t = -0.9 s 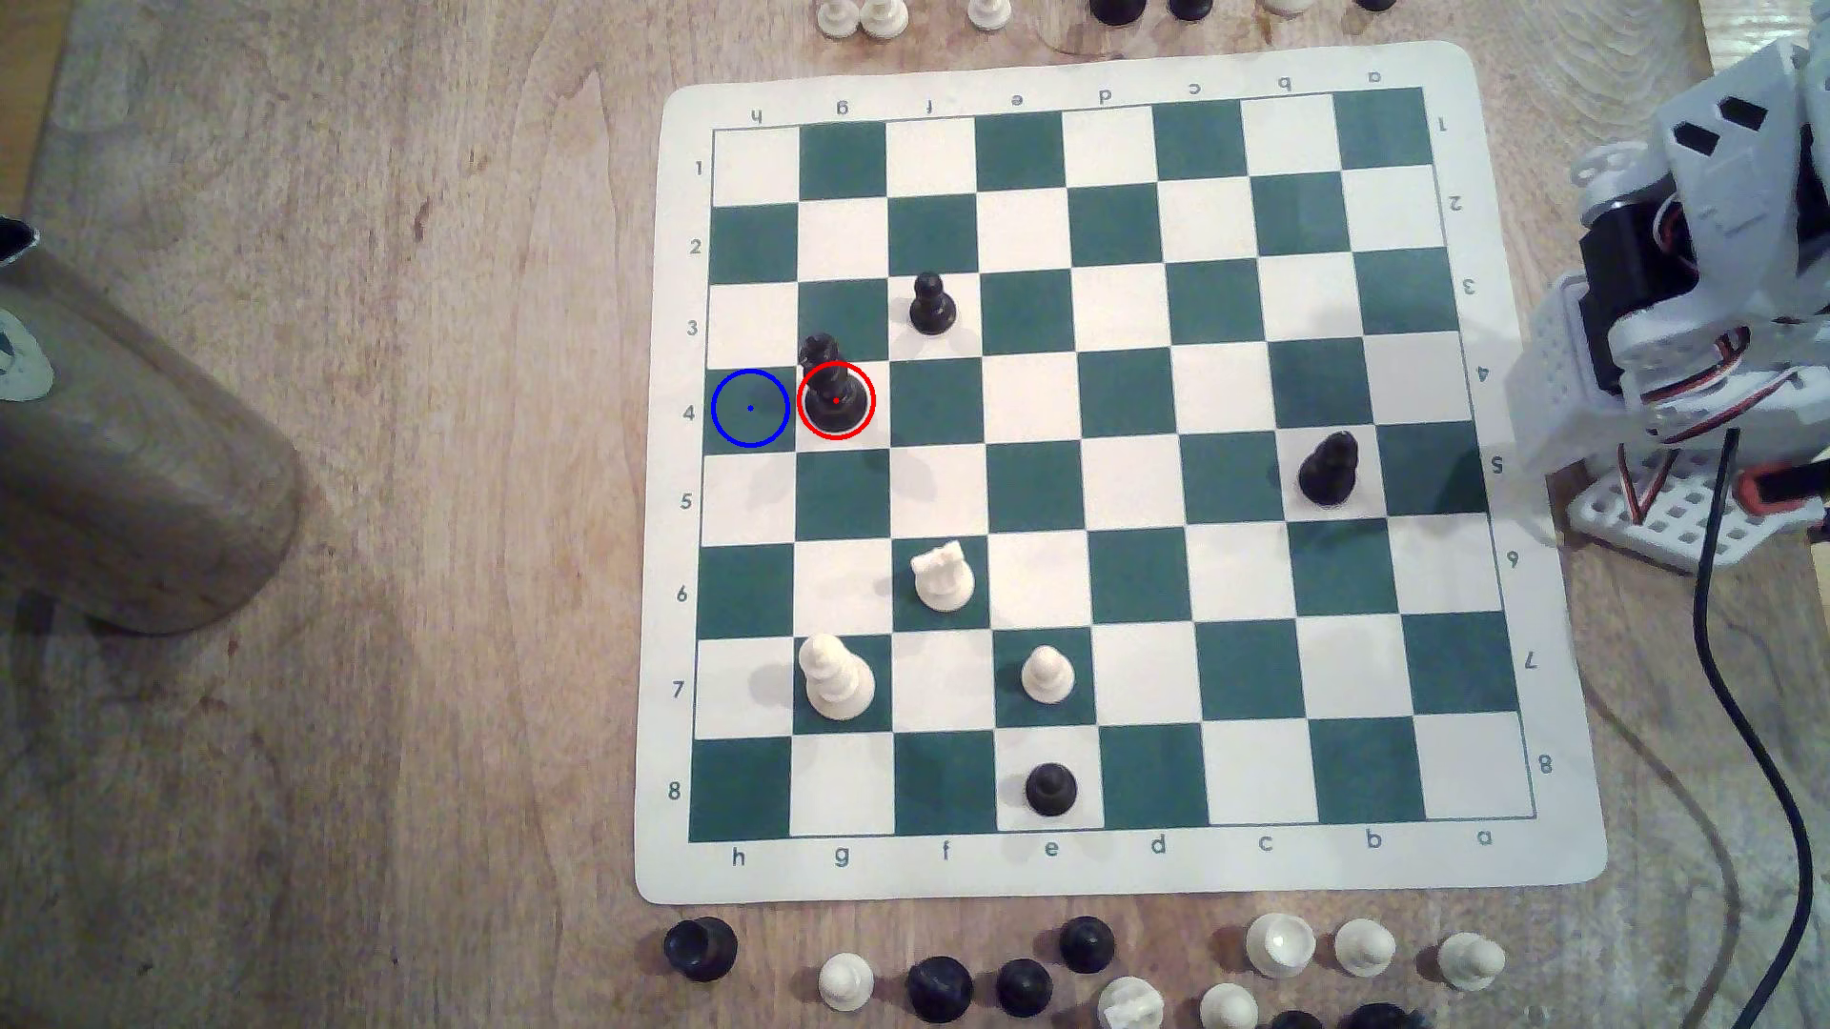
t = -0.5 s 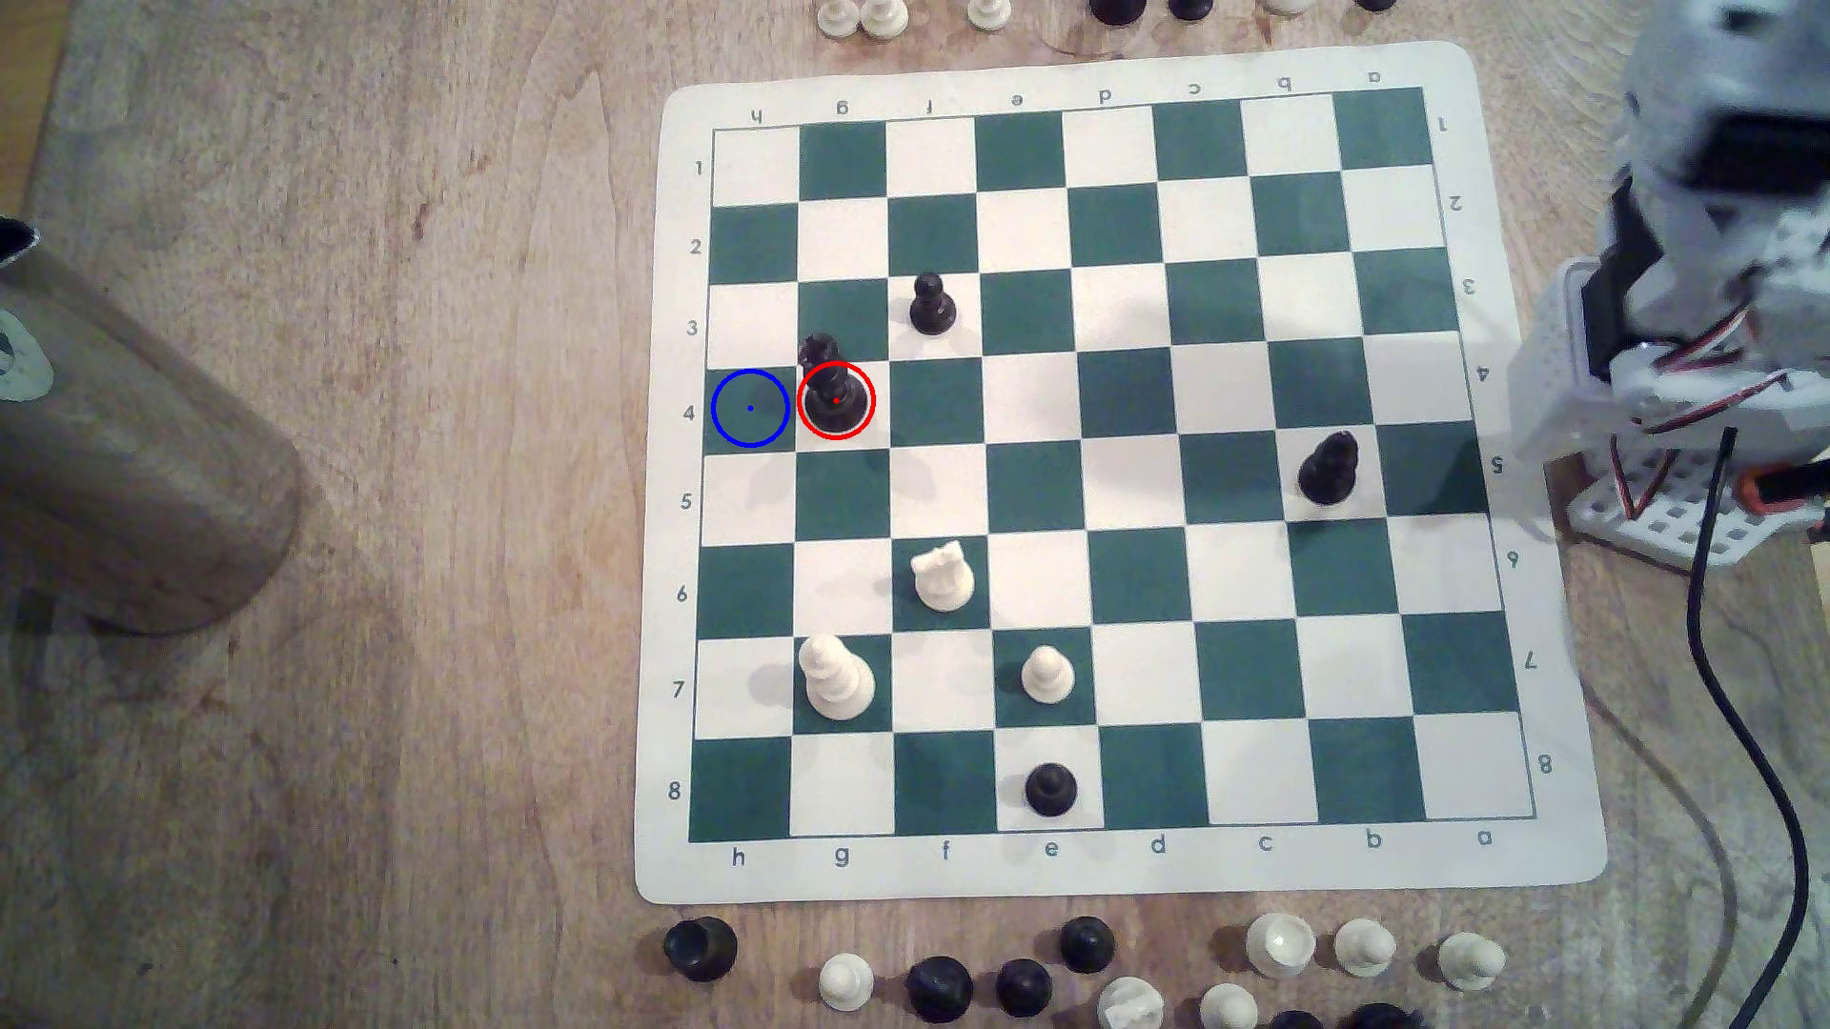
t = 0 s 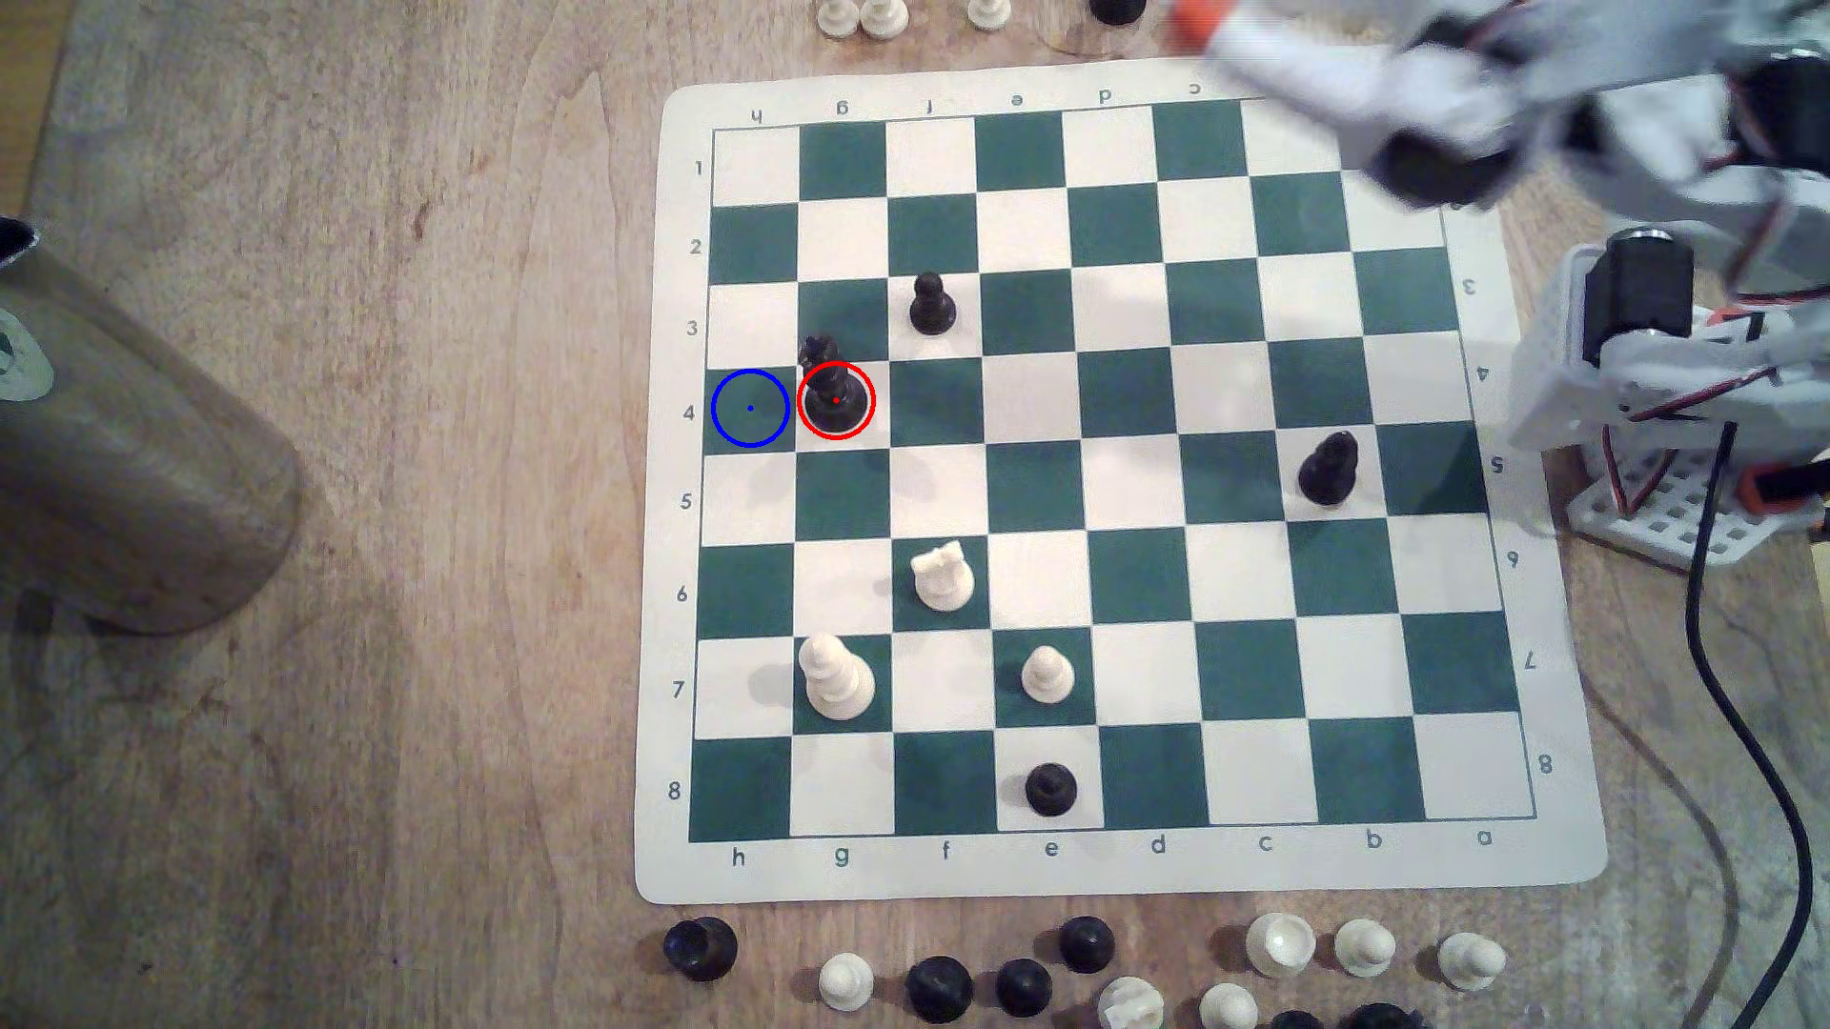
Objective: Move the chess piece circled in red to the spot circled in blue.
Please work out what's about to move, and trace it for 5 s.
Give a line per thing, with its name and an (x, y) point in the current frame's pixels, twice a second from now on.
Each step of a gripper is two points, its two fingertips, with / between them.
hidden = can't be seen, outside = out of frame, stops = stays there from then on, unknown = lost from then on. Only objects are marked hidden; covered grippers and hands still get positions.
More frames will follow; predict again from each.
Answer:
black chess king: (829, 386) (829, 386) (829, 386) (829, 386) (829, 386) (829, 386) (829, 386) (818, 370) (780, 368) (738, 390) (743, 397)
gripper: (1119, 13)/(1119, 14) (1003, 159)/(1003, 193) (887, 210)/(879, 264) (823, 309)/(815, 358) (818, 323)/(810, 370) (823, 344)/(815, 386) (812, 364)/(804, 403) (813, 364)/(809, 381) (773, 324)/(770, 342) (744, 365)/(742, 382) (754, 363)/(752, 380)

